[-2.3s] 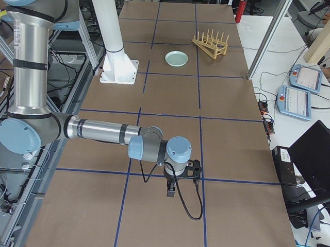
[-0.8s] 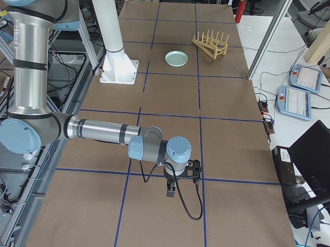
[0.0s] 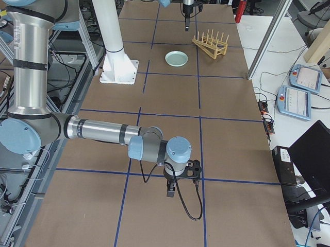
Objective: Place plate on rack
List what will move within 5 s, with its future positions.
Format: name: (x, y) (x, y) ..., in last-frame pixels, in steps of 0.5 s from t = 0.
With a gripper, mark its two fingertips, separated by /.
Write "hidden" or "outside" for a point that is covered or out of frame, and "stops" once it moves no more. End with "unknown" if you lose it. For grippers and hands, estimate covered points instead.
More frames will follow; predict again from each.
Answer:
pale green plate: (176, 59) (176, 59) (176, 59) (176, 59) (175, 58) (175, 58) (183, 42) (191, 25) (200, 15) (208, 12) (215, 13)
robot's left gripper: (185, 34)/(185, 40) (179, 54)/(180, 61) (176, 64)/(176, 71) (175, 66)/(176, 71) (175, 68)/(176, 70) (176, 64)/(176, 64) (186, 42)/(186, 42) (199, 18)/(199, 18) (204, 10)/(204, 10) (209, 4)/(209, 3) (217, 6)/(217, 5)

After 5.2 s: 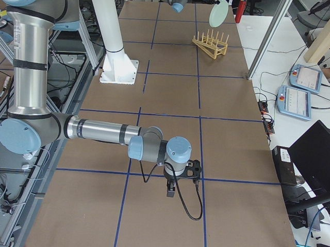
pale green plate: (219, 13) (226, 17) (226, 19) (226, 21) (224, 25) (223, 28) (222, 30) (221, 33) (221, 37) stops
robot's left gripper: (221, 7)/(221, 7) (227, 11)/(227, 11) (226, 15)/(227, 15) (225, 18)/(225, 17) (224, 22)/(224, 22) (222, 25)/(222, 25) (222, 28)/(222, 28) (222, 29)/(222, 29) (221, 31)/(222, 28) (221, 29)/(222, 26) (219, 21)/(220, 20)

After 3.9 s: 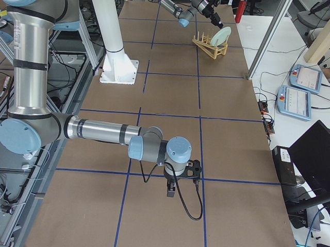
robot's left gripper: (221, 31)/(222, 29) (220, 30)/(222, 26) (220, 23)/(222, 22) (213, 11)/(213, 13) (207, 5)/(205, 10) outside/(202, 6) (198, 1)/(197, 5) (190, 0)/(190, 4) outside/(185, 2) stops

